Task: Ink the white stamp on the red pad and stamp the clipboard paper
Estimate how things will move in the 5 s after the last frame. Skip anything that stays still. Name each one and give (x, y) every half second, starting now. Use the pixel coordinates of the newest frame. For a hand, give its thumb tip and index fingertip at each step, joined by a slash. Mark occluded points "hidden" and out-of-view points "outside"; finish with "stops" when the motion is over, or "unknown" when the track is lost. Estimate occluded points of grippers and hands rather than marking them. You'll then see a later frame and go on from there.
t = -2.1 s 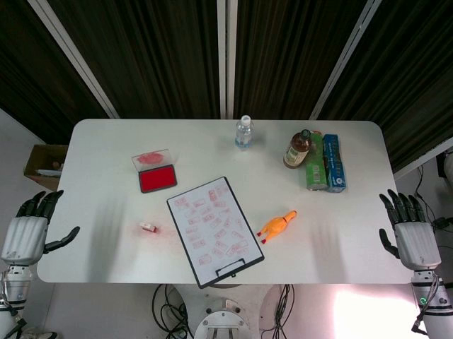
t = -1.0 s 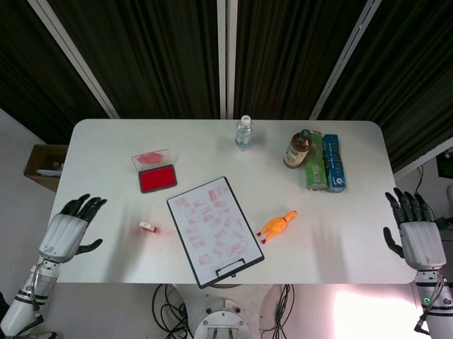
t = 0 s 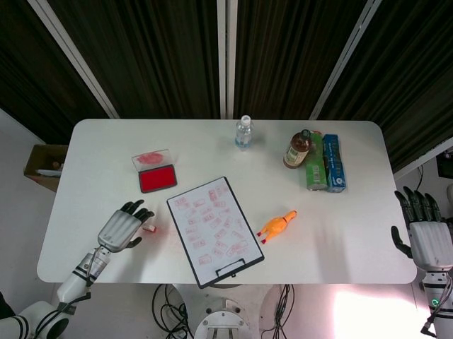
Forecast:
small white stamp: (148, 227) (148, 227) (148, 227) (148, 227) (147, 226) (149, 217) (153, 201) (151, 177) stops
left robot hand: (141, 239)/(154, 214) (144, 232)/(153, 215) (144, 230)/(150, 219) (145, 230)/(149, 221) (146, 229)/(148, 222) (148, 220)/(149, 212) (151, 204)/(151, 196) (151, 181)/(149, 172) stops

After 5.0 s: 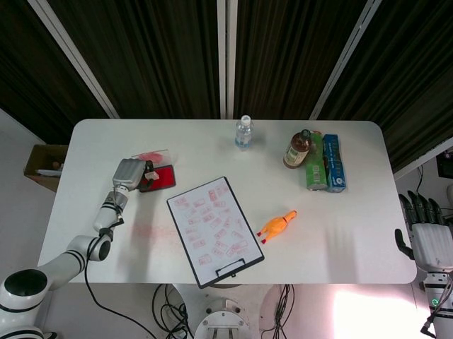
small white stamp: (151, 176) (151, 176) (157, 179) (183, 196) (194, 196) (194, 191) (193, 192) (193, 192) (192, 192) (192, 191) (184, 193)
left robot hand: (151, 180)/(151, 171) (151, 180)/(150, 171) (157, 183)/(157, 174) (181, 199)/(182, 191) (192, 200)/(194, 192) (193, 195)/(193, 187) (192, 196)/(192, 187) (192, 196)/(192, 188) (192, 196)/(191, 188) (191, 195)/(190, 187) (183, 197)/(182, 188)
right robot hand: (397, 229)/(399, 195) (399, 229)/(401, 195) (398, 229)/(400, 195) (396, 230)/(399, 196) (401, 231)/(404, 196) (403, 230)/(405, 196) (402, 231)/(405, 196) (401, 232)/(404, 197) (403, 233)/(405, 199) (407, 233)/(410, 199) (403, 232)/(405, 198)

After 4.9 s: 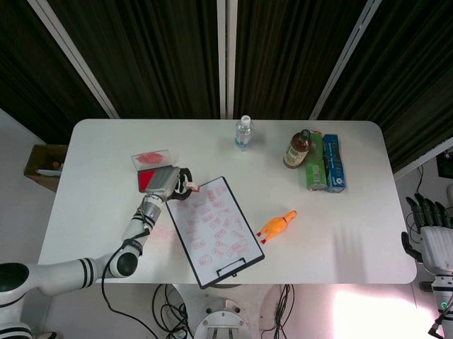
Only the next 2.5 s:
small white stamp: (191, 186) (161, 214) (155, 224) stops
left robot hand: (190, 190)/(190, 182) (159, 218)/(159, 209) (154, 228)/(153, 219) (152, 230)/(152, 221) (150, 230)/(152, 221) (138, 221)/(143, 206)

